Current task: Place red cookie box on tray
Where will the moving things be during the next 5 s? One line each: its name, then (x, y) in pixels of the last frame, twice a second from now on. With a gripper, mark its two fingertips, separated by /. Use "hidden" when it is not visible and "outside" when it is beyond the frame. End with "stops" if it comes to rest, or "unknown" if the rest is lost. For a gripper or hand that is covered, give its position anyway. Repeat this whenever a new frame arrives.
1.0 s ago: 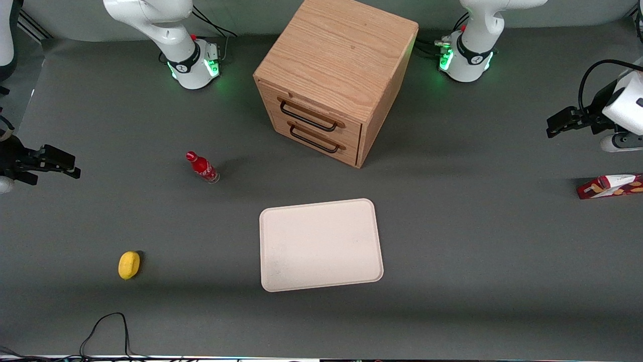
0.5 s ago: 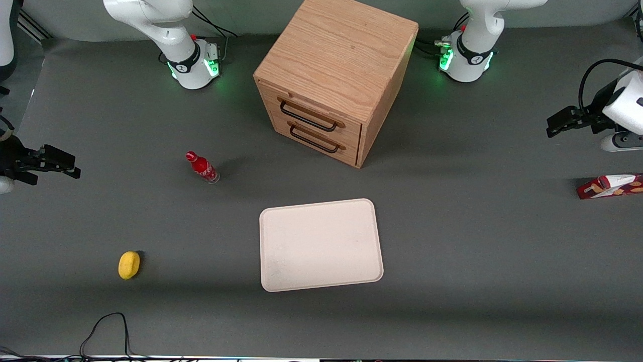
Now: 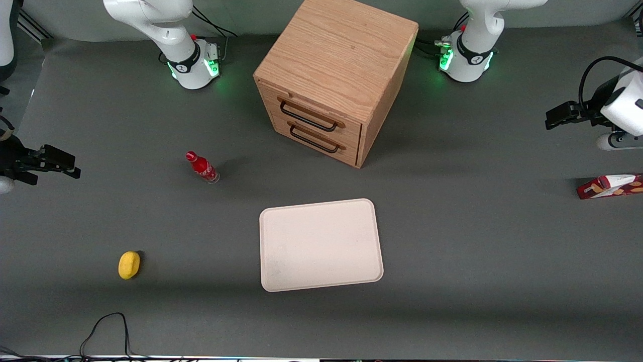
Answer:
red cookie box: (614, 186) (614, 186) (614, 186) (614, 186) (614, 186) (614, 186) (614, 186) (614, 186) (613, 186) (618, 184) (640, 175)
gripper: (548, 126)/(590, 122) (622, 116)/outside outside outside outside outside (636, 162)/outside (630, 165)/(641, 191) (630, 176)/(633, 186) (635, 183)/(636, 184) outside

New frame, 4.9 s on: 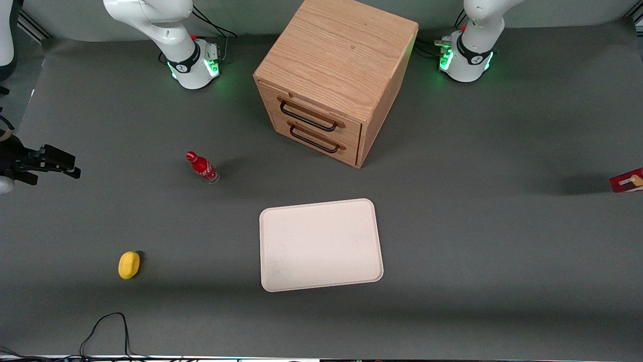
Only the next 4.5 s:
red cookie box: (639, 178) (637, 163) (575, 168) (492, 182) (393, 209) (361, 230) (366, 236) stops
gripper: outside outside (627, 155)/(629, 156) (493, 166)/(495, 166) (394, 206)/(395, 206) (358, 228)/(359, 228) (364, 236)/(365, 235) (361, 237)/(371, 235) (360, 239)/(390, 234) (407, 207)/(442, 201)

